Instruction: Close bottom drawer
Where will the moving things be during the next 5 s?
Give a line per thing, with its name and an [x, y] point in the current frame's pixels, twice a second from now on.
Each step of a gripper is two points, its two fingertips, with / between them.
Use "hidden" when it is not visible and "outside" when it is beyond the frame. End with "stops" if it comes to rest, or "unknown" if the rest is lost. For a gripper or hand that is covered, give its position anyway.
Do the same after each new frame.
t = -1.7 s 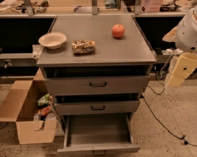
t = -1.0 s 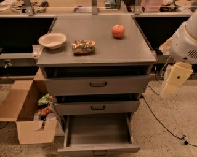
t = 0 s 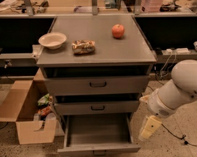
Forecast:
robot gripper with yellow fingers: [140, 99]/[141, 139] [139, 106]/[139, 146] [137, 114]/[137, 150] [136, 123]/[137, 154] [135, 131]/[136, 156] [133, 132]/[135, 156] [129, 139]/[130, 156] [125, 147]/[125, 155] [123, 154]/[124, 156] [122, 154]/[123, 156] [120, 154]/[121, 156]

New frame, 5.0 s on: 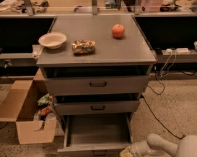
gray drawer with black handle: [99, 135] [99, 135] [99, 134] [99, 133] [99, 132] [99, 130] [99, 129] [98, 128] [98, 127] [98, 125] [98, 124]
robot gripper with yellow fingers: [120, 154]/[121, 156] [120, 153]/[121, 155] [119, 152]/[120, 155] [119, 151]/[120, 153] [118, 148]/[119, 151] [117, 144]/[118, 147] [116, 141]/[117, 144] [115, 139]/[116, 142] [115, 138]/[116, 140] [113, 134]/[114, 137] [112, 132]/[113, 135]

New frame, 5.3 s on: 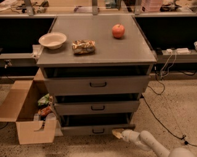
robot gripper with yellow fingers: [112, 131]/[113, 133] [112, 129]/[113, 132] [111, 128]/[112, 131] [108, 127]/[109, 130] [108, 126]/[109, 129] [108, 126]/[109, 128] [109, 125]/[110, 128] [108, 125]/[109, 127] [106, 125]/[107, 127] [108, 124]/[109, 127] [111, 124]/[112, 127]

